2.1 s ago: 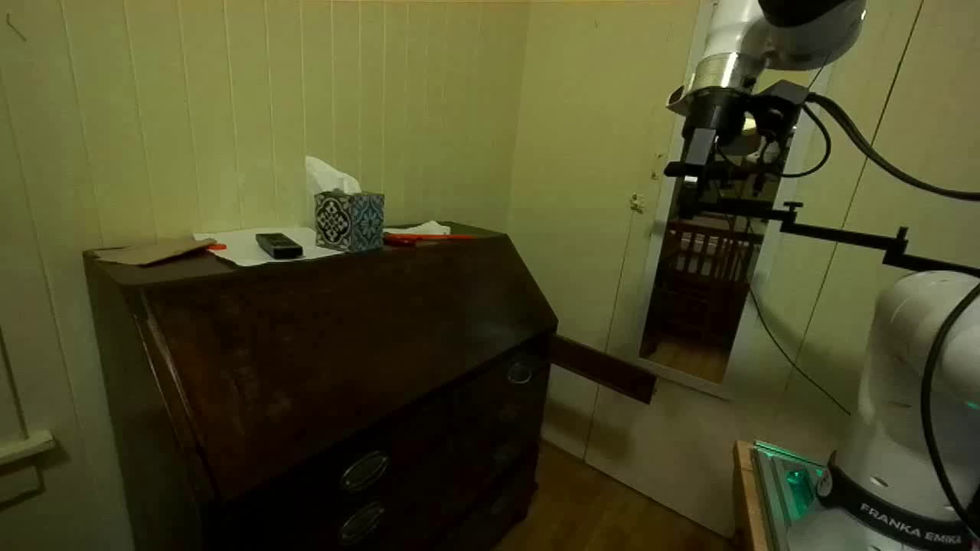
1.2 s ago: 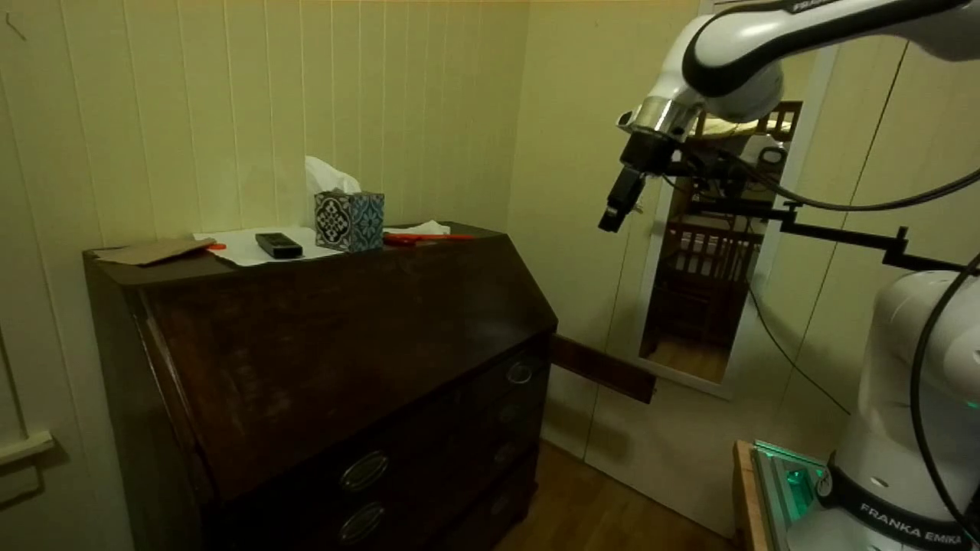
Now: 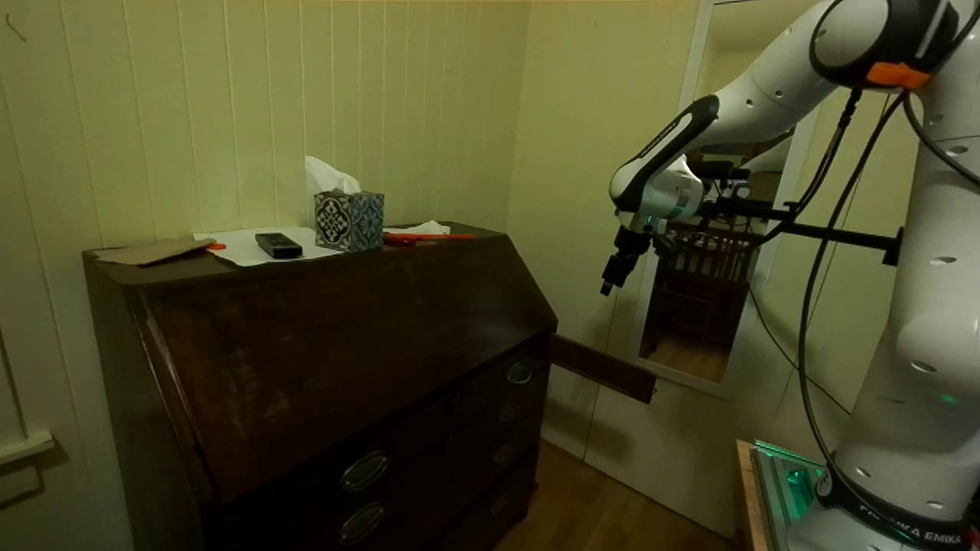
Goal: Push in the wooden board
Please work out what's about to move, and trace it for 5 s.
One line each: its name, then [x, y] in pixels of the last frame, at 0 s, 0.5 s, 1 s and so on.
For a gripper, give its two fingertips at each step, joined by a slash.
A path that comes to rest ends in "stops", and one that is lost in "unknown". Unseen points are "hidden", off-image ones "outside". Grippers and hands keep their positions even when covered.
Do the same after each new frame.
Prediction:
gripper: [618, 285]/[605, 293] [619, 297]/[606, 304] [627, 304]/[614, 311] [631, 323]/[618, 331] [622, 336]/[608, 345] [621, 337]/[607, 346] [626, 347]/[614, 358] [632, 358]/[620, 370] [641, 364]/[629, 375] [641, 368]/[632, 378] [635, 372]/[629, 381]

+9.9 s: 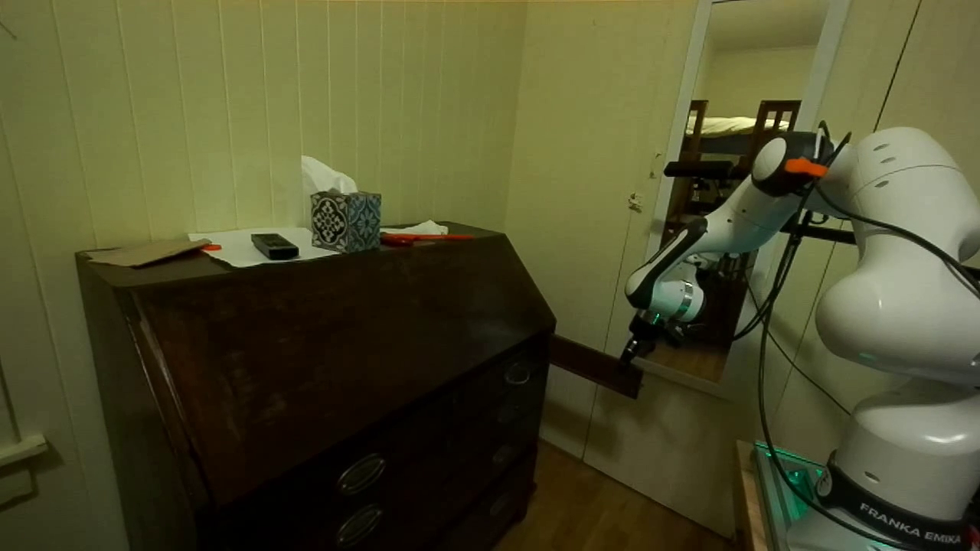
gripper: [623, 367]/[621, 370] [619, 366]/[616, 369] [616, 363]/[613, 366] [614, 362]/[612, 365] [613, 361]/[611, 364] [607, 356]/[603, 363] [605, 354]/[601, 368] [591, 340]/[585, 357] [601, 332]/[593, 349] [631, 329]/[620, 345] [629, 337]/[619, 353]

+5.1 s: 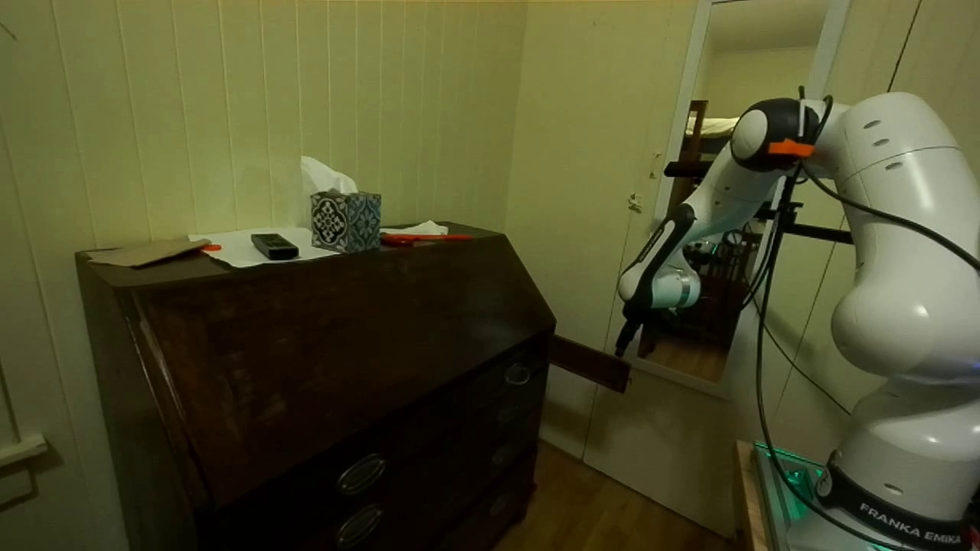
dark wooden board: [580, 360] [580, 360] [580, 360] [580, 360] [580, 360] [580, 360] [580, 359] [576, 357] [570, 356] [561, 353] [554, 350]
gripper: [628, 339]/[618, 354] [616, 342]/[608, 356] [610, 346]/[602, 359] [610, 349]/[603, 361] [609, 355]/[605, 362] [609, 360]/[607, 364] [608, 361]/[605, 364] [600, 354]/[597, 357] [595, 353]/[592, 356] [583, 350]/[580, 353] [574, 349]/[571, 352]

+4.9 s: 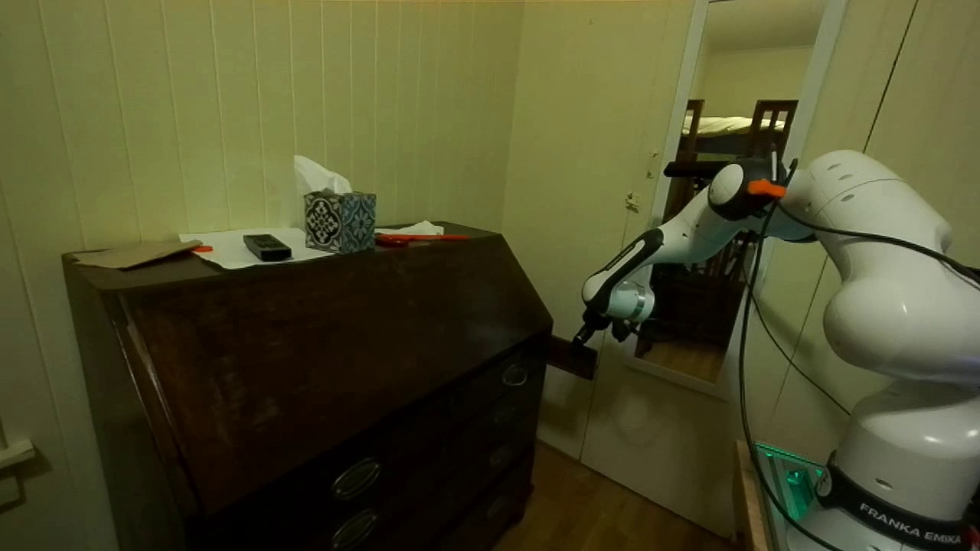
gripper: [575, 349]/[572, 352] [568, 347]/[562, 354] [580, 349]/[570, 362] [599, 341]/[588, 354] [622, 338]/[611, 350] [629, 339]/[620, 351] [622, 348]/[616, 356] [608, 357]/[607, 358] [605, 357]/[605, 357] [600, 360]/[600, 361] [588, 357]/[588, 357]

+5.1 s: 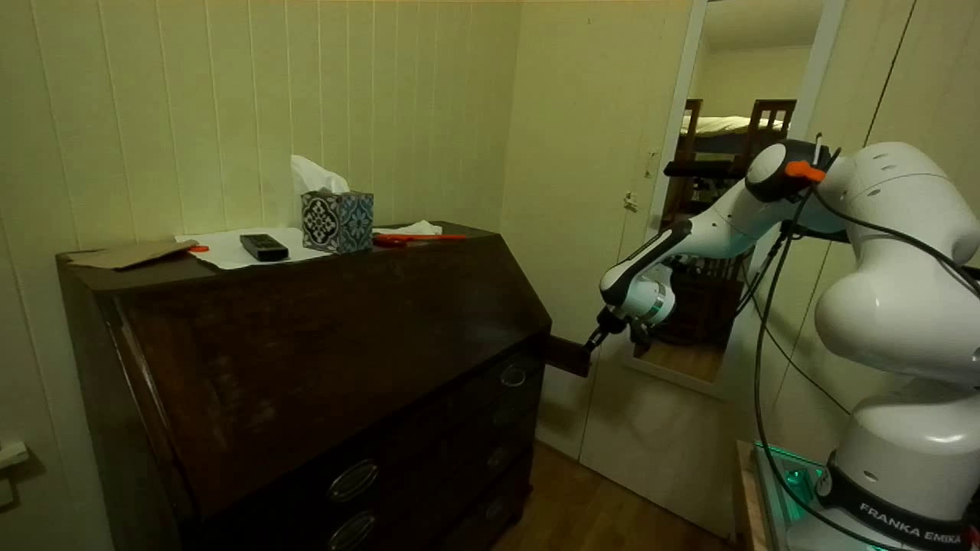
dark wooden board: [550, 349] [550, 349] [550, 349] [549, 348] [548, 348] [545, 347] [535, 344] [526, 340] [519, 338] stops
gripper: [583, 356]/[583, 356] [588, 366]/[588, 366] [600, 362]/[599, 362] [593, 362]/[593, 362] [594, 359]/[594, 360] [587, 360]/[587, 360] [574, 353]/[573, 353] [562, 350]/[562, 350] [551, 350]/[551, 350] [548, 357]/[547, 357] [596, 360]/[593, 363]

